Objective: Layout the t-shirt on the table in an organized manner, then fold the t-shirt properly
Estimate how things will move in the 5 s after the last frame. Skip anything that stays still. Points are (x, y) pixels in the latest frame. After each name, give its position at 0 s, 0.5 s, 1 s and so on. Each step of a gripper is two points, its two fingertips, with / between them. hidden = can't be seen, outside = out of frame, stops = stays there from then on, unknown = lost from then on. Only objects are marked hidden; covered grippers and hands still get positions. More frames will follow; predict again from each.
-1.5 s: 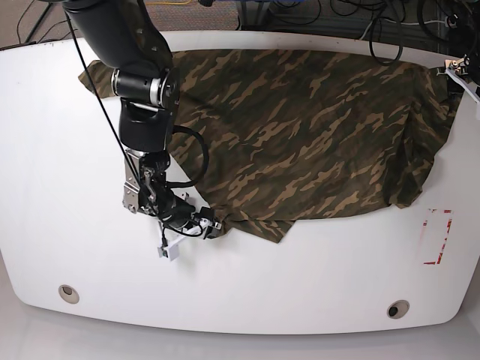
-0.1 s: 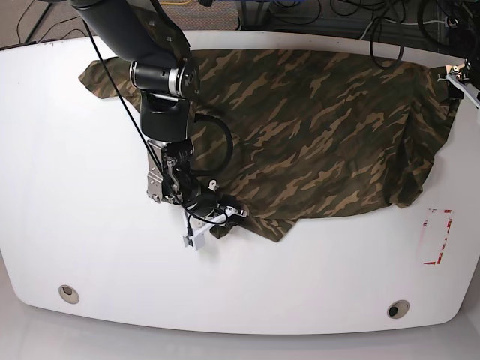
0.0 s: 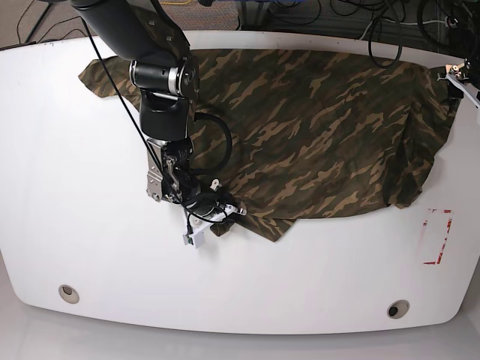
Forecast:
camouflage t-shirt: (295, 130) (295, 130) (294, 130) (293, 130) (291, 130) (289, 130) (289, 130) (289, 128) (274, 141) (247, 162) (221, 221)
robot's left gripper: (476, 111)/(453, 108) (475, 101)/(452, 99) outside/(468, 88) (463, 76)/(444, 78) (450, 88)/(430, 90) (443, 83)/(423, 84) (444, 86)/(430, 87) (439, 89)/(438, 89) (441, 128)/(440, 128) (435, 178)/(434, 178) (448, 271)/(447, 270)
robot's right gripper: (234, 221)/(233, 221) (230, 222)/(229, 222) (230, 221)/(228, 221) (225, 222)/(224, 221) (224, 221)/(223, 221) (219, 220)/(218, 219) (218, 220)/(217, 219) (218, 220)/(217, 220) (199, 236)/(198, 236) (168, 251)/(167, 251) (120, 323)/(118, 323)

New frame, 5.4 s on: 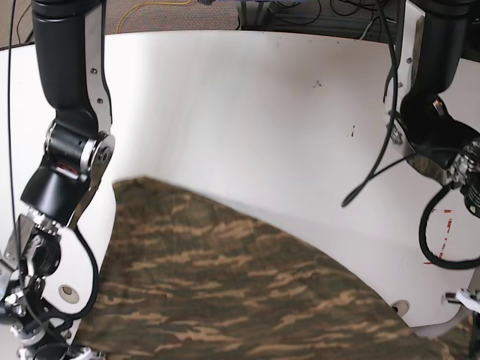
camouflage t-shirt: (225, 296) (300, 341) (270, 296) (256, 219) (255, 189) (255, 181) (255, 179) (255, 179) (256, 179) (256, 180) (255, 173)
robot's left gripper: (476, 358)/(475, 358) outside (452, 316)/(451, 316) (439, 187)/(438, 187) (431, 133)/(430, 132) (430, 130)/(429, 130) (430, 127)/(429, 126) (431, 127)/(430, 127) (431, 127)/(430, 127) (436, 129)/(435, 128) (436, 129)/(435, 128)
robot's right gripper: outside outside (79, 302)/(77, 302) (120, 184)/(119, 184) (128, 146)/(126, 146) (133, 133)/(131, 134) (142, 129)/(122, 132) (132, 126)/(111, 129) (121, 137)/(99, 141) (96, 130)/(72, 132) (111, 154)/(88, 156)

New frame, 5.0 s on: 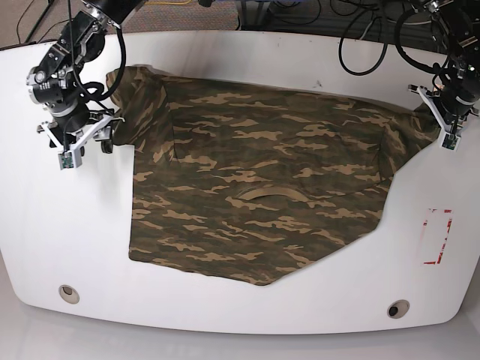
robot's left gripper: (436, 129)/(435, 128) (436, 129)/(435, 128) (435, 129)/(434, 128) (435, 129)/(434, 128) (435, 129)/(434, 129) (435, 129)/(434, 129) (435, 129)/(433, 129) (446, 131)/(423, 123) (452, 152)/(428, 145) (421, 214)/(398, 209) (389, 224)/(369, 223)
robot's right gripper: (111, 154)/(88, 156) (138, 142)/(116, 144) (122, 143)/(100, 144) (125, 135)/(103, 136) (144, 134)/(123, 134) (135, 134)/(135, 134) (126, 146)/(125, 146) stops

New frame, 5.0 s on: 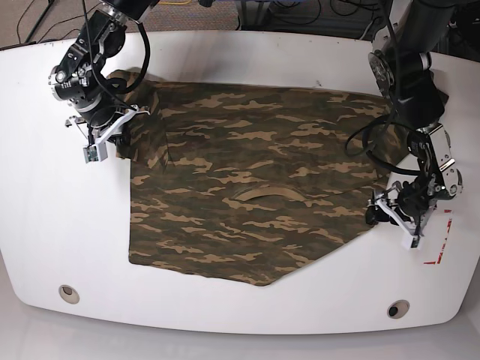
camouflage t-shirt: (259, 173) (259, 174) (262, 175) (264, 175) (263, 175) (263, 175) (263, 175) (264, 176) (274, 188) (284, 216) (294, 258)
robot's left gripper: (389, 224)/(369, 223) (380, 218)/(361, 220) (391, 218)/(372, 220) (408, 227)/(387, 228) (397, 212)/(378, 214) (383, 216)/(364, 218) (368, 215)/(367, 215) (370, 215)/(370, 215) (397, 223)/(397, 223) (413, 246)/(412, 246) (449, 299)/(448, 299)
robot's right gripper: (125, 146)/(124, 146) (124, 147)/(124, 147) (126, 146)/(125, 147) (125, 147)/(125, 147) (125, 147)/(125, 147) (125, 147)/(125, 147) (125, 147)/(125, 147) (120, 153)/(119, 153) (115, 164)/(114, 164) (99, 213)/(98, 213) (66, 294)/(66, 294)

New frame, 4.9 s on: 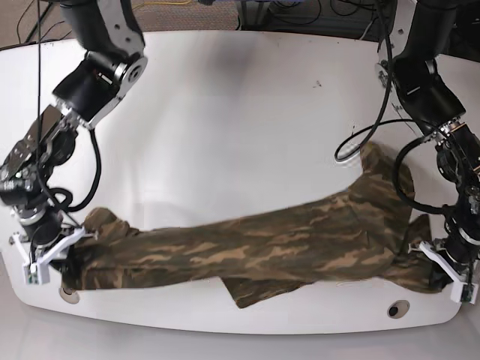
camouflage t-shirt: (293, 242) (300, 319) (311, 326) (309, 265) (306, 205) (304, 144) (305, 139) (307, 134) (308, 131) (309, 125) (314, 123)
robot's left gripper: (437, 290)/(437, 290) outside outside (478, 276)/(478, 276) (455, 171)/(455, 171) (450, 129)/(449, 129) (452, 121)/(451, 121) (451, 115)/(451, 115) (450, 105)/(449, 105) (456, 105)/(455, 105) (459, 106)/(452, 106)
robot's right gripper: (71, 276)/(71, 276) outside outside (53, 274)/(52, 274) (82, 172)/(82, 172) (93, 136)/(93, 136) (99, 121)/(99, 121) (100, 119)/(99, 119) (104, 117)/(95, 116) (104, 113)/(82, 111) (95, 120)/(70, 120)

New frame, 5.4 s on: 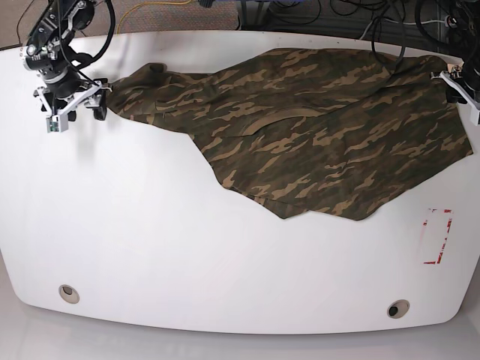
robot's left gripper: (459, 106)/(451, 106) (464, 125)/(456, 124) (475, 153)/(467, 153) (463, 180)/(454, 180) (450, 201)/(442, 202) (417, 217)/(406, 218) (407, 215)/(387, 217) (382, 212)/(362, 212) (375, 215)/(359, 214) (363, 204)/(362, 204) (393, 197)/(393, 197)
robot's right gripper: (102, 121)/(77, 122) (116, 119)/(91, 119) (109, 107)/(85, 105) (115, 100)/(92, 97) (109, 99)/(108, 99) (111, 101)/(110, 101) (112, 103)/(111, 103) (112, 103)/(111, 103) (112, 103)/(111, 103) (111, 107)/(110, 107) (110, 113)/(109, 112)

